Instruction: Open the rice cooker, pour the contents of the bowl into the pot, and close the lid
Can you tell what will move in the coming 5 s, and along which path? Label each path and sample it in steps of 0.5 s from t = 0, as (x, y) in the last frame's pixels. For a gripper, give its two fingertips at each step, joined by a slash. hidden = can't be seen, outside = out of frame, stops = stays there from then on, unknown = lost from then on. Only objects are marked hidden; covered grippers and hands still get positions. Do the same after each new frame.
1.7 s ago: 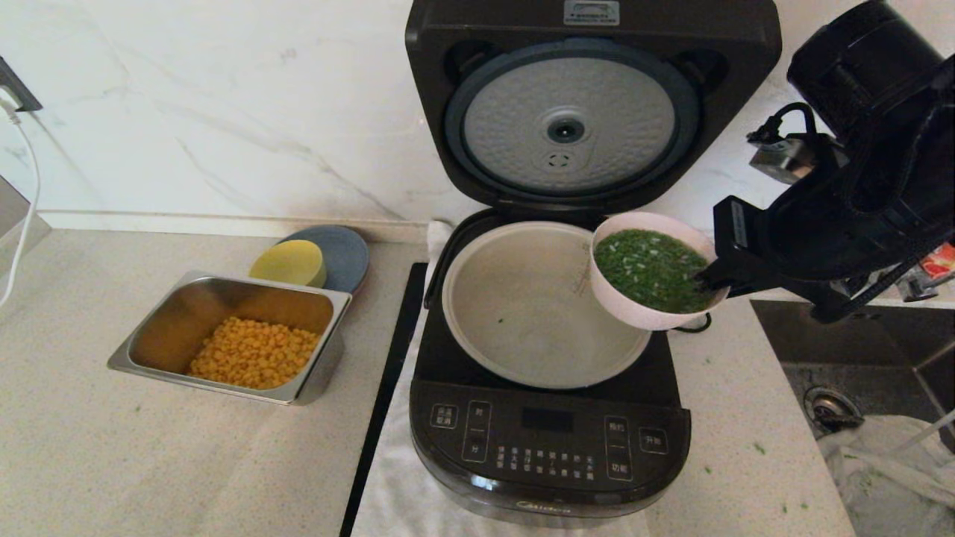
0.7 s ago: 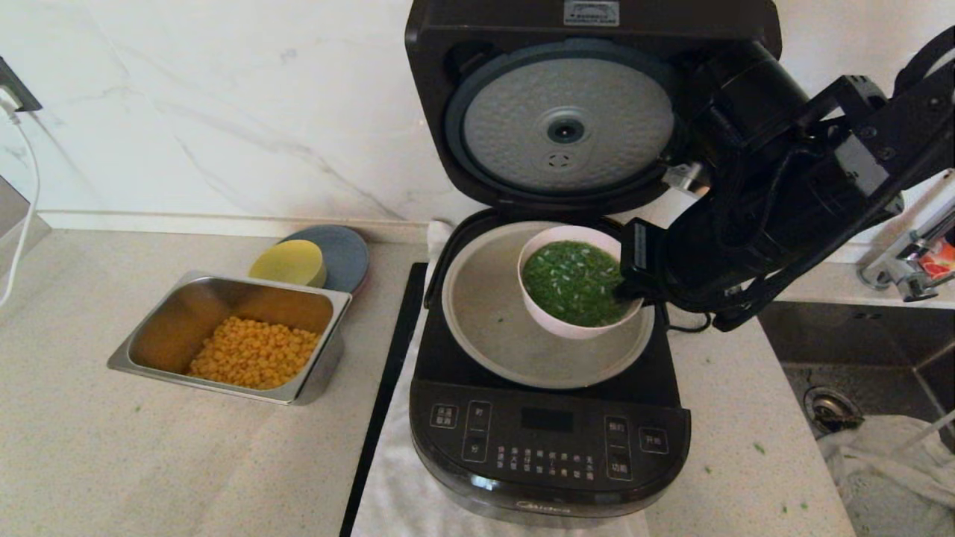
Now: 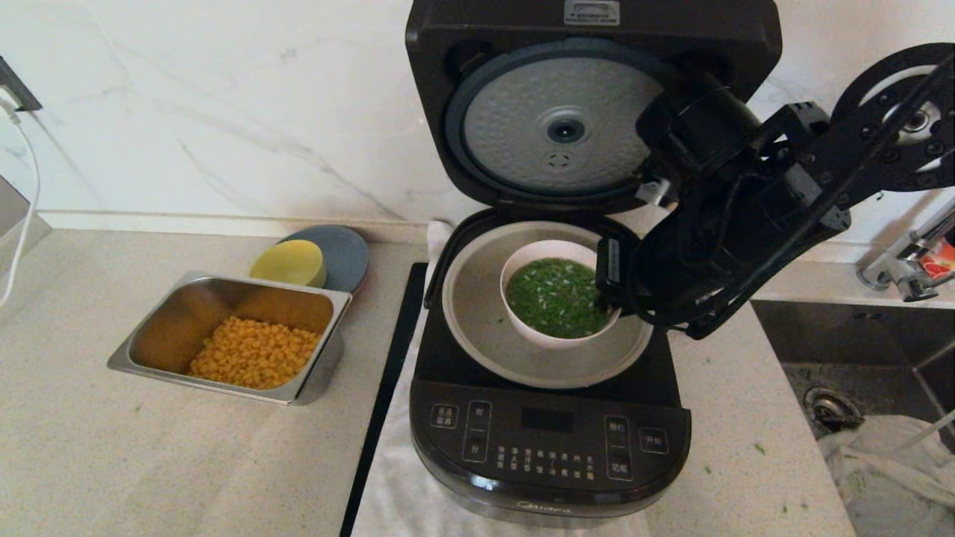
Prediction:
pink bowl: (560, 294) (546, 291) (551, 274) (554, 266) (549, 267) (551, 241) (556, 210) (549, 207) (576, 228) (668, 263) (761, 299)
robot's right gripper: (579, 297)/(582, 299) (563, 301)/(567, 302) (571, 266)/(574, 267) (579, 258)/(583, 259) (579, 251)/(582, 251) (582, 225)/(586, 224) (596, 186)/(601, 186) (584, 194)/(588, 194) (583, 188)/(588, 187) (606, 209)/(610, 209) (747, 293)/(751, 294)

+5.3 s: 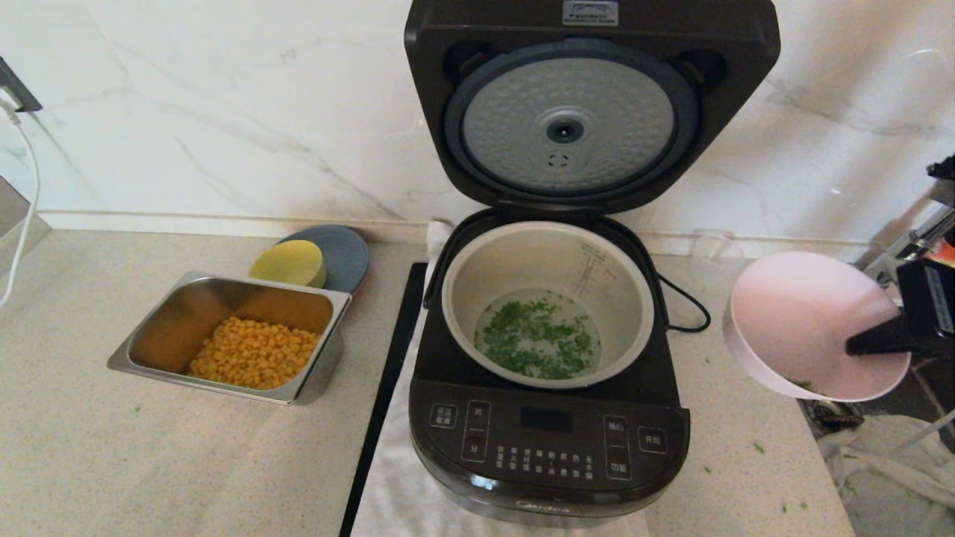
pink bowl: (818, 327) (904, 362) (954, 385) hidden hidden hidden hidden hidden (954, 397) (954, 386) (935, 365)
robot's right gripper: (829, 333)/(833, 334) (952, 386)/outside outside outside outside outside outside outside outside outside outside

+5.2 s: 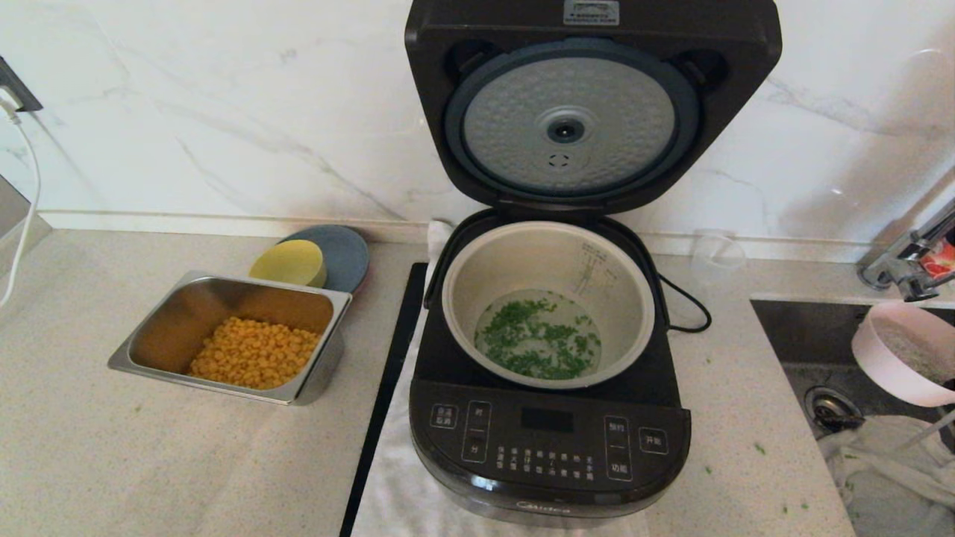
pink bowl: (919, 354) (847, 347) (754, 331) (665, 296) (593, 279) (554, 270) (542, 266) (535, 264) (528, 261) (533, 234) (542, 206)
robot's right gripper: (948, 386)/(951, 389) (865, 370)/(869, 373) (764, 343)/(768, 345) (676, 309)/(680, 311) (610, 289)/(613, 291) (570, 278)/(573, 280) (548, 280)/(551, 281) (564, 267)/(567, 268) (556, 250)/(559, 250) (557, 226)/(560, 226) (581, 180)/(585, 180)

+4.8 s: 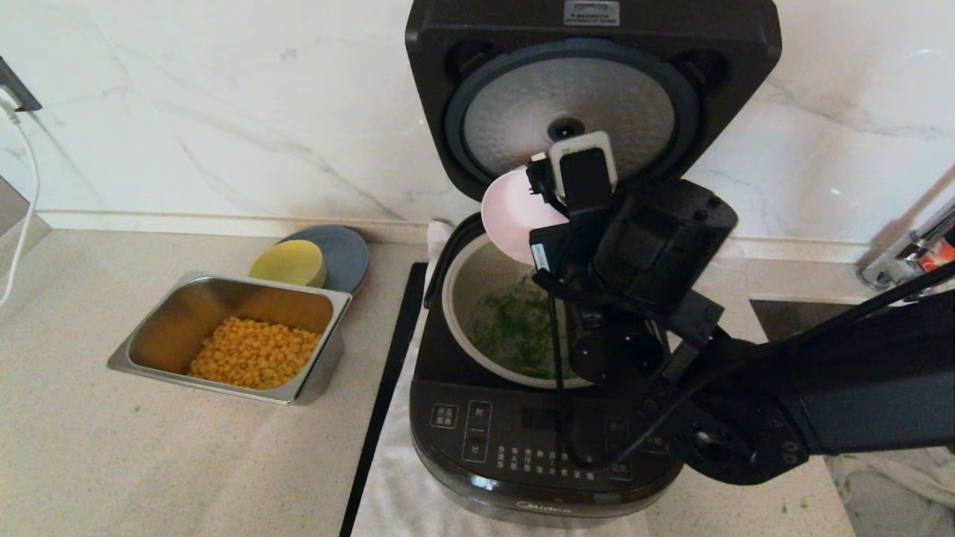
pink bowl: (537, 215) (546, 196) (530, 207) (532, 227) (560, 242) (706, 308) (871, 388) (918, 383) (942, 363) (954, 373) hidden
robot's right gripper: (569, 196)/(572, 195) (580, 177)/(584, 176) (566, 191)/(570, 190) (565, 205)/(568, 205) (589, 219)/(592, 218) (707, 288)/(711, 287) (919, 380)/(923, 381) outside outside outside outside

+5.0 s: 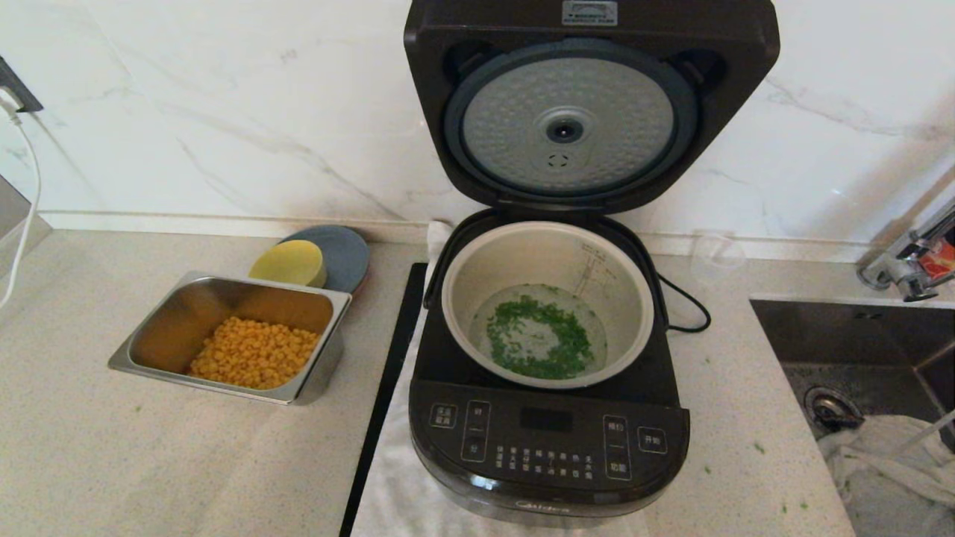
pink bowl: hidden hidden hidden (953, 345) (897, 332) (812, 308) (725, 282) (657, 267) (600, 261) (542, 254) (540, 254)
robot's right gripper: outside outside outside outside (913, 362)/(916, 364) (836, 331)/(839, 333) (741, 295)/(744, 297) (645, 266)/(648, 267) (580, 262)/(583, 263) (563, 255)/(566, 256) (566, 246)/(569, 246)

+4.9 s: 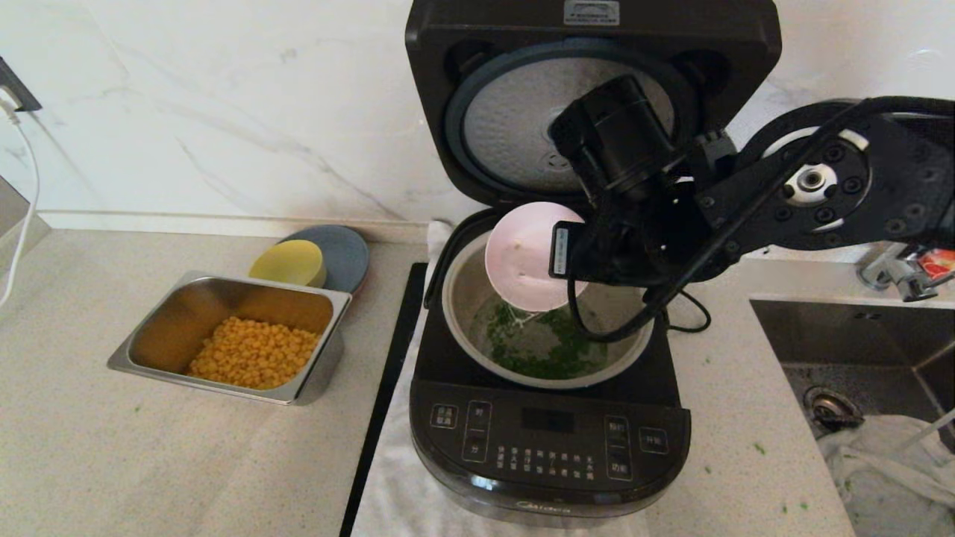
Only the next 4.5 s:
pink bowl: (542, 257) (527, 234) (522, 209) (541, 187) (528, 177) (509, 203) (560, 230) (619, 264) (706, 321) (793, 379)
robot's right gripper: (567, 250)/(570, 250) (554, 221)/(557, 221) (552, 193)/(555, 193) (579, 160)/(582, 159) (565, 161)/(569, 161) (548, 181)/(552, 180) (569, 190)/(572, 189) (671, 244)/(674, 244) (864, 353)/(867, 354) (888, 423)/(892, 424)

